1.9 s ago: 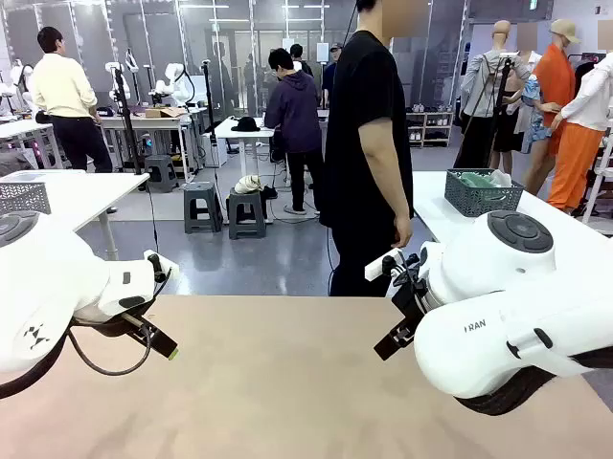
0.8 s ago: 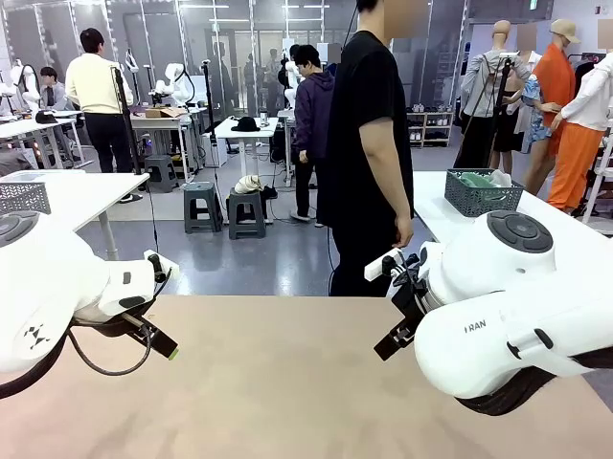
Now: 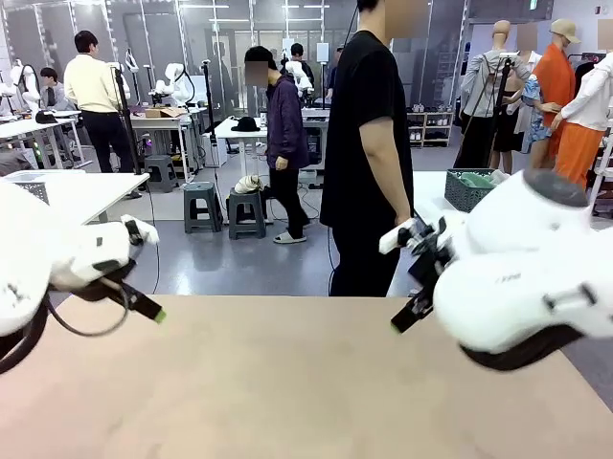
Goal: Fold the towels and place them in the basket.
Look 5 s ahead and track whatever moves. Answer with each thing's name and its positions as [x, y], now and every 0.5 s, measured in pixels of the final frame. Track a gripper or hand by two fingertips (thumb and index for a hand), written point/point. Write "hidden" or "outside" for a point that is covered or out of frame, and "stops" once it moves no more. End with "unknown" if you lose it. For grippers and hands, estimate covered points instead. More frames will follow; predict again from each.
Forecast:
light blue towel: [490, 186] [490, 186] [490, 186] [490, 186] [490, 186] [484, 186] [478, 186] [471, 186] [461, 176] [465, 130] [447, 144]
gray perforated basket: [483, 193] [483, 193] [483, 193] [483, 193] [483, 193] [476, 193] [470, 194] [464, 194] [456, 183] [476, 138] [484, 112]
green towel: [477, 185] [477, 185] [477, 185] [477, 185] [477, 185] [471, 185] [464, 185] [458, 186] [448, 177] [466, 139] [467, 143]
hand on the left: [408, 240]/[398, 247] [407, 239]/[396, 246] [406, 237]/[394, 244] [401, 233]/[388, 240] [408, 228]/[396, 233] [432, 213]/[424, 221] [455, 198]/[453, 209] [479, 184]/[482, 197] [472, 172]/[474, 185] [487, 126]/[491, 137] [494, 98]/[499, 108]
hand on the right: outside outside outside outside outside outside outside [443, 160]/[450, 164] outside [448, 109]/[456, 112] [451, 102]/[460, 104]
robot's left gripper: [162, 323]/[132, 305] [121, 234]/[96, 219] [37, 166]/[18, 151] outside outside outside outside stops
robot's right gripper: [424, 306]/[393, 330] [474, 215]/[446, 237] [525, 158]/[496, 183] [577, 132]/[548, 157] [595, 112]/[569, 135] [598, 111]/[580, 138] [605, 108]/[590, 134] [604, 109]/[589, 135] [604, 109]/[589, 135] [603, 96]/[589, 121] [590, 93]/[582, 115]

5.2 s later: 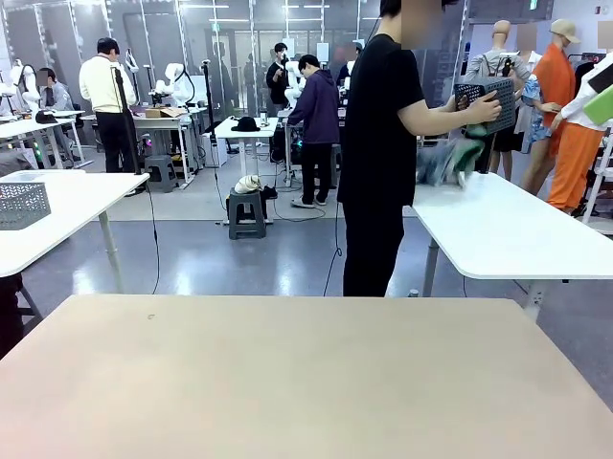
light blue towel: [434, 165] [428, 176] [428, 176] [428, 176] [428, 176] [428, 176] [428, 176] [427, 176] [426, 176] [419, 162] [414, 175]
gray perforated basket: [485, 106] [488, 106] [485, 165] [497, 212] [539, 226] [553, 229] stops
green towel: [464, 156] [457, 179] [454, 178] stops
hand on the left: [495, 93]/[499, 102] [494, 93]/[499, 102] [476, 151]/[478, 162] [422, 209]/[420, 219] [388, 237]/[382, 246] [386, 247]/[377, 255] [421, 252]/[408, 263] [413, 251]/[399, 261] [405, 251]/[391, 259] [417, 201]/[409, 213] [437, 151]/[440, 164]
hand on the right: [453, 98]/[463, 99] [457, 99]/[465, 101] [476, 137]/[478, 143] [496, 179]/[487, 189] [519, 192]/[509, 202] [498, 192]/[489, 203] [456, 183]/[450, 193] [434, 176]/[431, 187] [413, 169]/[411, 181] [418, 137]/[419, 145] [410, 138]/[414, 144]

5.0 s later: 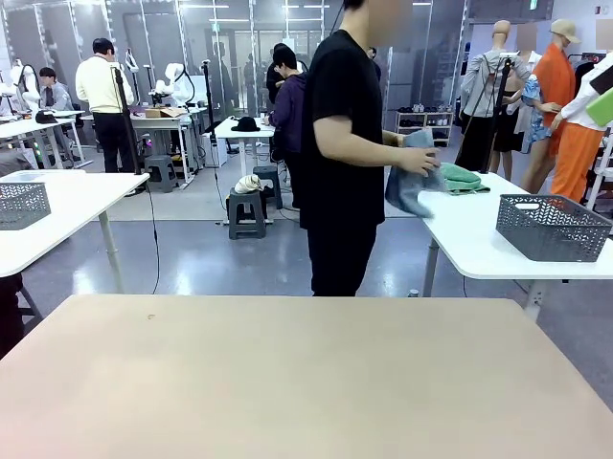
light blue towel: [414, 175] [355, 218] [308, 249] [286, 247] [273, 310] [272, 398] [279, 388] [274, 385] stops
hand on the left: [437, 151]/[440, 164] [363, 180]/[360, 192] [272, 230]/[271, 243] [222, 198]/[220, 216] [203, 247]/[195, 264] [213, 337]/[201, 345] [216, 317]/[210, 326] [212, 315]/[207, 323] [229, 282]/[225, 294] [342, 243]/[339, 253] [370, 242]/[367, 253]
hand on the right: [410, 138]/[414, 144] [364, 164]/[372, 182] [328, 206]/[327, 215] [345, 197]/[339, 210] [350, 246]/[344, 259] [348, 329]/[344, 341] [344, 315]/[342, 327] [343, 312]/[344, 325] [349, 290]/[354, 306] [379, 248]/[388, 257] [379, 232]/[386, 240]
robot's left gripper: outside outside outside outside outside outside outside outside outside [21, 139]/[20, 113] [106, 280]/[117, 236]
robot's right gripper: [589, 97]/[585, 119] [589, 97]/[585, 119] [589, 97]/[585, 119] [589, 97]/[585, 119] [589, 97]/[585, 119] [589, 97]/[585, 119] [589, 97]/[585, 119] [589, 97]/[585, 119] [589, 97]/[585, 119] [552, 106]/[549, 132] [410, 196]/[412, 235]

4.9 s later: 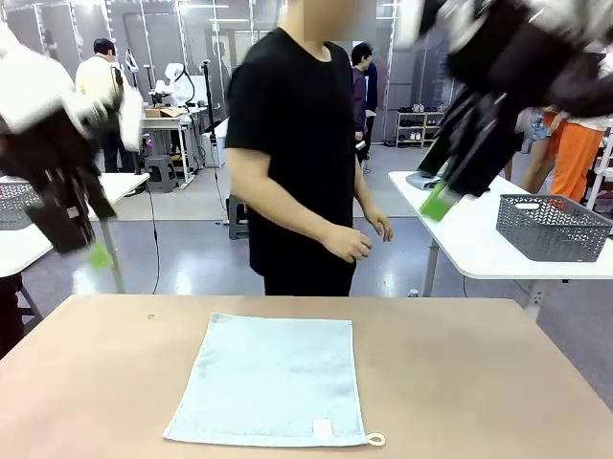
green towel: [452, 177] hidden hidden hidden hidden [452, 177] [450, 171] [444, 167] [433, 178] [438, 184] [433, 187]
hand on the left: [370, 242]/[367, 253] outside outside outside outside [418, 198]/[411, 207] [426, 191]/[419, 201] [466, 144]/[465, 156] [456, 144]/[454, 158] [462, 142]/[458, 158] [462, 173]/[455, 186]
hand on the right: [379, 232]/[386, 240] outside [409, 178]/[413, 184] outside outside [421, 168]/[431, 162] [429, 153]/[439, 146] [431, 129]/[439, 123] [441, 135]/[448, 132] [450, 132]/[457, 129] [443, 146]/[449, 147]
robot's left gripper: [101, 248]/[109, 207] [75, 373]/[100, 323] [63, 398]/[91, 346] [64, 400]/[93, 348] [129, 415]/[150, 362] [162, 433]/[178, 383] [170, 457]/[186, 407] outside/[187, 411] outside/[188, 414] outside/[187, 421] outside/[184, 426]
robot's right gripper: [432, 168]/[433, 205] [378, 311]/[387, 358] [378, 349]/[388, 401] [378, 350]/[389, 404] [371, 387]/[378, 448] [359, 396]/[358, 455] [361, 418]/outside [360, 419]/outside [355, 418]/outside [357, 423]/outside [359, 426]/outside

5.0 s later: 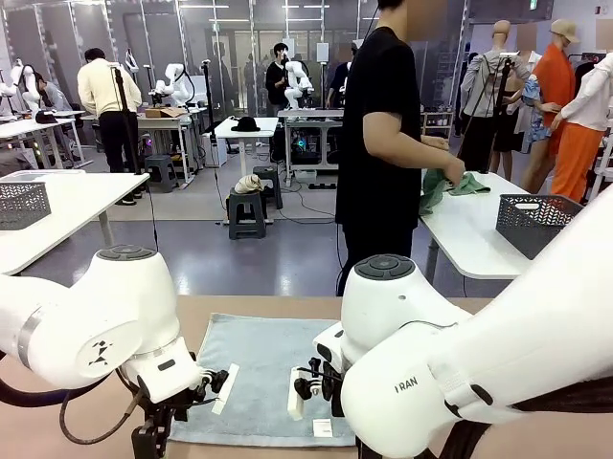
light blue towel: [270, 382] [270, 382] [270, 382] [271, 383] [273, 386] [273, 386] [273, 385] [275, 382] [275, 373] [274, 364] [273, 357]
green towel: [433, 187] [437, 194] [487, 151] [473, 197] [455, 209] [453, 205] [455, 206] [457, 208] [458, 209] [450, 196] [450, 186]
hand on the left: [462, 173]/[455, 186] [473, 180]/[466, 192] [512, 115]/[514, 124] [473, 183]/[469, 194] [441, 199]/[434, 208] [469, 189]/[463, 200] [488, 195]/[481, 206] [481, 205]/[486, 211] [444, 199]/[440, 208] outside outside
hand on the right: [443, 146]/[449, 147] outside [473, 105]/[478, 110] [430, 185]/[441, 187] outside outside [429, 186]/[443, 188] outside [442, 186]/[447, 189] [442, 175]/[450, 175] [452, 163]/[463, 162]
robot's left gripper: outside/[184, 426] outside/[190, 423] outside/[190, 429] [186, 448]/[191, 434] [187, 440]/[188, 438] [187, 439]/[187, 437] [186, 438]/[187, 436] [195, 430]/[195, 428] [199, 401]/[200, 400] [202, 371]/[203, 370] [207, 342]/[208, 341]
robot's right gripper: [359, 426]/outside [357, 427]/outside [357, 434]/outside [356, 445]/outside [357, 444]/[357, 451] [357, 443]/[357, 446] [357, 442]/[357, 445] [356, 434]/[356, 437] [351, 398]/[351, 400] [352, 370]/[352, 372] [347, 341]/[347, 343]

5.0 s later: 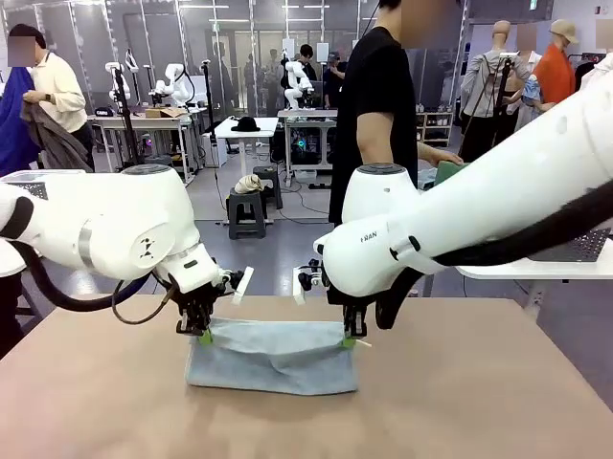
green towel: [450, 186] hidden hidden hidden hidden [445, 201] [450, 208] [464, 229] [476, 242] [483, 243] hidden
hand on the left: outside outside outside outside outside outside outside [495, 228]/[492, 236] [515, 247]/[510, 255] [513, 246]/[509, 254] outside
hand on the right: [452, 163]/[463, 162] outside outside outside outside outside outside outside outside outside [432, 183]/[439, 185]
robot's left gripper: [207, 342]/[208, 341] [211, 326]/[211, 325] [214, 328]/[217, 319] [211, 303]/[218, 284] [205, 295]/[211, 274] [155, 256]/[162, 239] [112, 253]/[121, 238] [94, 269]/[108, 254] stops
robot's right gripper: [347, 341]/[347, 343] [346, 323]/[346, 324] [342, 319]/[344, 330] [343, 301]/[344, 317] [354, 289]/[351, 304] [370, 280]/[354, 289] [371, 290]/[350, 293] [371, 289]/[351, 292] [371, 289]/[351, 292] [361, 307]/[341, 308] [360, 336]/[340, 334]

